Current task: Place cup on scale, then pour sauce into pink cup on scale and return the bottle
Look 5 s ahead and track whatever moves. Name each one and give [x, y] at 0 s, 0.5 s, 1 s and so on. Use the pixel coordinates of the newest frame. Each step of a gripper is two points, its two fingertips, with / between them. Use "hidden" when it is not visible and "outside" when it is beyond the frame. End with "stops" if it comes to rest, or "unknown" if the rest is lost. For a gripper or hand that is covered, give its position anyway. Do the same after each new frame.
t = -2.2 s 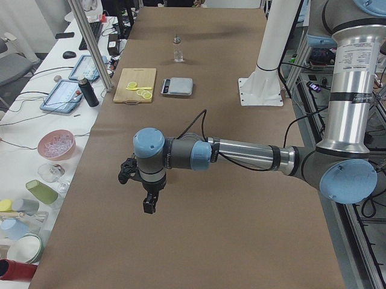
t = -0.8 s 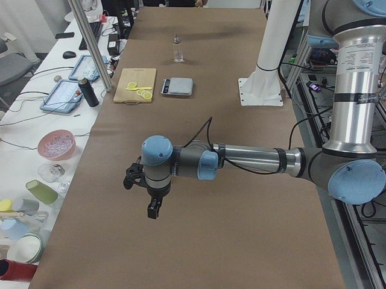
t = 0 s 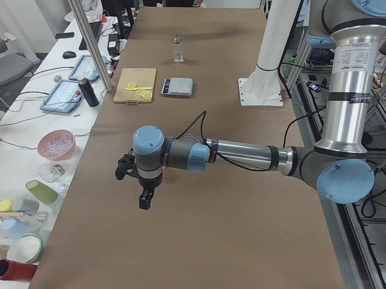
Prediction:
pink plastic cup: hidden hidden [157, 161] [157, 161] [157, 161] [157, 161] [157, 158] [157, 146] [161, 113] [165, 88] [171, 82]
robot's left gripper: [147, 206]/[156, 185] [142, 189]/[149, 170] [144, 172]/[148, 154] [146, 169]/[149, 152] [147, 175]/[150, 159] [151, 174]/[154, 158] [155, 168]/[156, 164] [153, 153]/[153, 153] [152, 115]/[152, 115] [170, 88]/[170, 88] [177, 77]/[177, 77]

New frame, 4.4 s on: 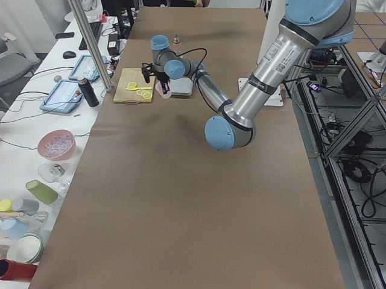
pink plastic cup: [163, 90] [169, 84] [175, 78] [179, 75] stops
robot's left gripper: [165, 94]/[165, 94] [176, 79]/[176, 78] [179, 77]/[179, 77] [181, 79]/[181, 79] [181, 80]/[181, 80] [180, 78]/[175, 70] [177, 82]/[172, 72] [174, 86]/[171, 76] [173, 92]/[170, 81] [173, 92]/[170, 82] [171, 94]/[168, 83]
robot's right gripper: outside outside outside outside outside outside [187, 5]/[185, 1] [193, 22]/[190, 16] [193, 36]/[190, 30] [191, 41]/[188, 36] [187, 47]/[184, 41]

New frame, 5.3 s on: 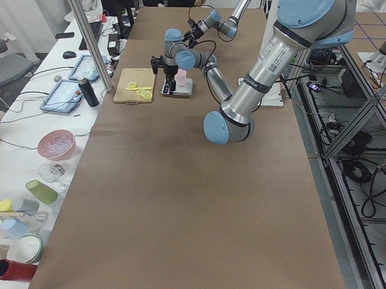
clear glass sauce bottle: hidden hidden hidden hidden hidden hidden [167, 40] [172, 42] [176, 44] [177, 46] [175, 47]
robot's left gripper: [171, 94]/[168, 84] [171, 95]/[168, 85] [171, 96]/[167, 85] [170, 96]/[167, 85] [169, 96]/[166, 86] [161, 100]/[159, 90] [146, 117]/[149, 106] [140, 127]/[144, 116] [137, 133]/[142, 122] [135, 144]/[140, 133] [133, 148]/[139, 136]
robot's right gripper: [185, 49]/[181, 43] [181, 52]/[178, 45] [179, 52]/[176, 46] [176, 52]/[174, 46] [172, 50]/[169, 45] [166, 47]/[163, 40] [165, 48]/[162, 40] [171, 50]/[168, 41] [175, 49]/[173, 40] [175, 50]/[173, 42] [172, 53]/[170, 45]

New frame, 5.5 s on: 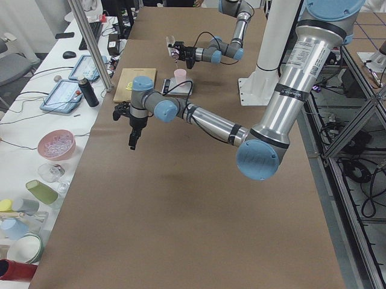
clear glass sauce bottle: [173, 49] [173, 50] [173, 50] [174, 46] [177, 39] [179, 37] [181, 36] [181, 36] [182, 37] stops
robot's left gripper: [133, 149]/[138, 137] [133, 150]/[138, 138] [132, 148]/[138, 136] [131, 146]/[137, 134] [129, 141]/[135, 129] [128, 138]/[134, 126] stops
robot's right gripper: [170, 52]/[168, 45] [170, 52]/[169, 45] [171, 55]/[169, 47] [170, 53]/[168, 43] [173, 43]/[172, 34] [179, 37]/[179, 31] [178, 36]/[178, 31] [178, 37]/[178, 32] stops

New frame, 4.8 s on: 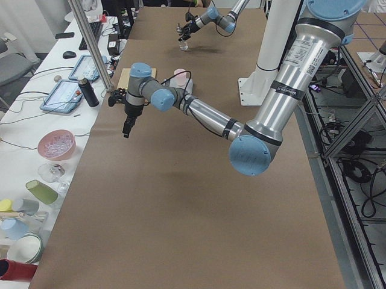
robot's left gripper: [126, 137]/[132, 126] [126, 138]/[132, 126] [126, 139]/[132, 128] [126, 140]/[132, 128] [126, 141]/[132, 130] [126, 141]/[132, 130] [125, 141]/[131, 129] [121, 153]/[127, 138] [128, 186]/[135, 168] [139, 195]/[143, 175] [143, 199]/[147, 178]
robot's right gripper: [179, 40]/[179, 35] [179, 40]/[179, 35] [181, 39]/[181, 32] [185, 35]/[185, 28] [189, 29]/[188, 24] [179, 10]/[179, 6] outside [183, 3]/outside [185, 4]/outside stops

